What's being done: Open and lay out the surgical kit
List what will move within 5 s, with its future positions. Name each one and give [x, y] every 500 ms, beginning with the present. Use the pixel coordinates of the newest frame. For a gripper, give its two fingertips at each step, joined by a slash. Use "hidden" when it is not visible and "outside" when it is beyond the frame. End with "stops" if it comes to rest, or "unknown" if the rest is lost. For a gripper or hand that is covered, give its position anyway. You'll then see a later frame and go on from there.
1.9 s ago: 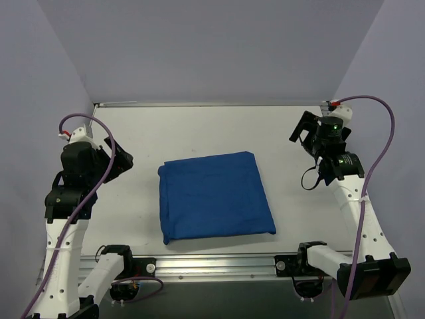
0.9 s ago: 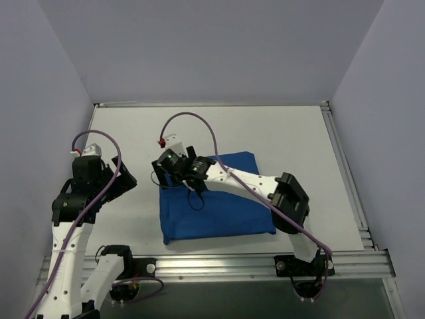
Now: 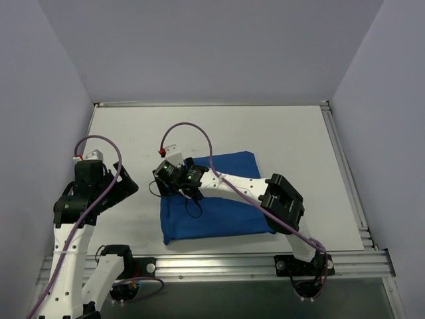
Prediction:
blue surgical wrap cloth: [214, 197] [214, 197] [215, 197] [217, 194] [227, 191] [245, 190] [256, 190] [259, 190] stops
robot's left gripper: [117, 199]/[138, 186] [118, 199]/[139, 186] [125, 199]/[145, 186] [147, 201]/[164, 189] [159, 197]/[175, 188] [168, 188]/[175, 184] [166, 175]/[176, 170] [173, 161]/[194, 156] [235, 172]/[257, 176] [239, 172]/[261, 175] [244, 176]/[258, 177]
robot's right gripper: [168, 189]/[188, 181] [172, 188]/[180, 185] [181, 184]/[181, 184] [221, 156]/[221, 156] [307, 152]/[307, 152] [336, 142]/[336, 142] [339, 137]/[363, 137] [295, 143]/[317, 150] [289, 168]/[309, 178] stops

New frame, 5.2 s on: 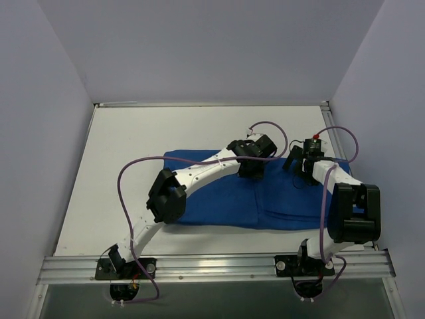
blue surgical wrap cloth: [260, 190] [260, 190] [260, 190] [260, 190] [260, 190] [260, 190] [260, 190] [260, 190] [260, 190] [244, 188] [227, 189]
robot's left gripper: [245, 175]/[257, 177] [238, 179]/[249, 179] [242, 176]/[254, 177] [243, 176]/[257, 176] [243, 174]/[257, 174] [253, 167]/[258, 167] [243, 168]/[255, 169] [251, 169]/[251, 169] [232, 165]/[232, 165] [147, 154]/[147, 154] [79, 155]/[79, 155]

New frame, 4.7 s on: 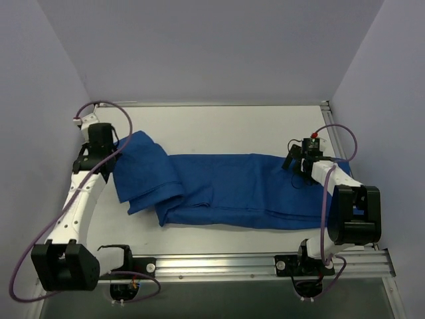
blue surgical wrap cloth: [237, 187] [220, 190] [214, 191] stops
robot's left gripper: [109, 154]/[109, 154] [65, 160]/[66, 159] [72, 155]/[92, 140] [120, 203]/[135, 185] [135, 221]/[145, 201] [146, 206]/[151, 196] [142, 180]/[142, 180] [140, 175]/[140, 175] [137, 176]/[137, 176] [136, 168]/[136, 168] [133, 160]/[133, 160]
robot's right gripper: [287, 169]/[307, 179] [292, 172]/[312, 182] [295, 166]/[316, 176] [286, 171]/[305, 183] [285, 174]/[303, 187] [284, 178]/[301, 191] [245, 180]/[267, 179] [189, 206]/[206, 190] [218, 197]/[239, 187] [266, 178]/[287, 183] [278, 173]/[278, 173]

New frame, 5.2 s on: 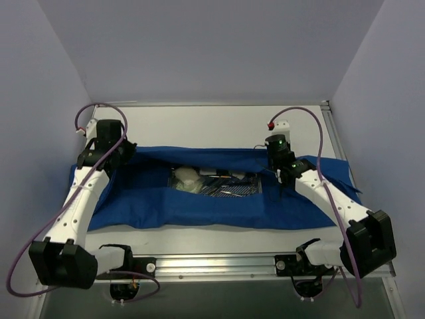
blue surgical wrap cloth: [212, 189] [209, 175] [211, 172] [213, 172] [215, 172] [215, 172] [215, 172] [215, 172] [215, 172] stops
robot's left gripper: [133, 150]/[133, 150] [142, 109]/[142, 109] [145, 103]/[152, 101] [121, 100]/[138, 94] [121, 141]/[141, 133] [124, 169]/[141, 158] [129, 166]/[145, 155] [137, 173]/[155, 164] [137, 164]/[139, 163] [114, 137]/[114, 137] [82, 120]/[98, 107]
robot's right gripper: [278, 156]/[278, 156] [272, 125]/[272, 125] [268, 111]/[268, 111] [266, 110]/[284, 103] [287, 122]/[308, 126] [276, 137]/[297, 141] [277, 142]/[297, 146] [278, 144]/[298, 148] [279, 147]/[299, 150] [283, 147]/[303, 151] [289, 136]/[309, 139]

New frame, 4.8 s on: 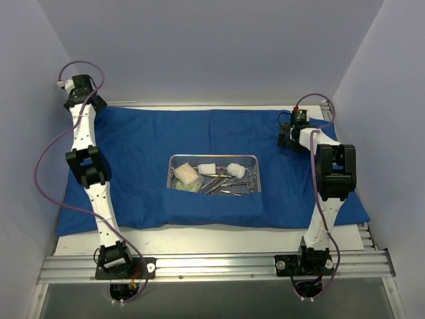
robot's left gripper: [86, 121]/[99, 109] [110, 111]/[128, 102] [121, 137]/[139, 130] [121, 138]/[139, 131] [119, 145]/[137, 138] [117, 148]/[135, 140] [118, 150]/[136, 142] [116, 151]/[134, 143] [111, 142]/[129, 133] [121, 161]/[138, 151] [119, 157]/[137, 148]
robot's right gripper: [285, 146]/[306, 149] [296, 124]/[316, 128] [298, 121]/[317, 123] [298, 123]/[298, 123] [297, 111]/[297, 111] [314, 130]/[314, 130] [319, 125]/[319, 125] [320, 122]/[321, 122] [306, 119]/[316, 120] [290, 140]/[299, 142] [297, 132]/[304, 134]

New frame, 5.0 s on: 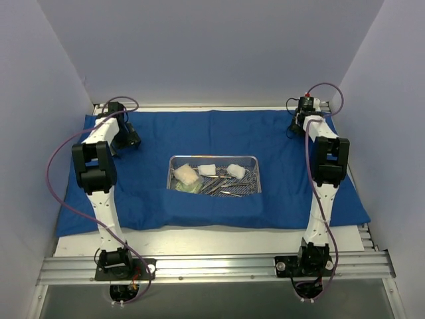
robot's left gripper: [119, 157]/[136, 148] [117, 149]/[135, 140] [128, 149]/[147, 140] [143, 179]/[163, 170] [143, 201]/[163, 192] [139, 224]/[161, 215] [144, 233]/[168, 223] [153, 250]/[178, 241] [157, 264]/[183, 256] [158, 243]/[183, 233] [116, 191]/[133, 172]
robot's right gripper: [297, 131]/[304, 133] [297, 126]/[308, 129] [272, 137]/[293, 139] [266, 156]/[287, 160] [266, 154]/[287, 158] [268, 152]/[289, 155] [271, 152]/[293, 156] [233, 166]/[254, 160] [203, 224]/[218, 209] [192, 227]/[208, 211] [207, 182]/[228, 174]

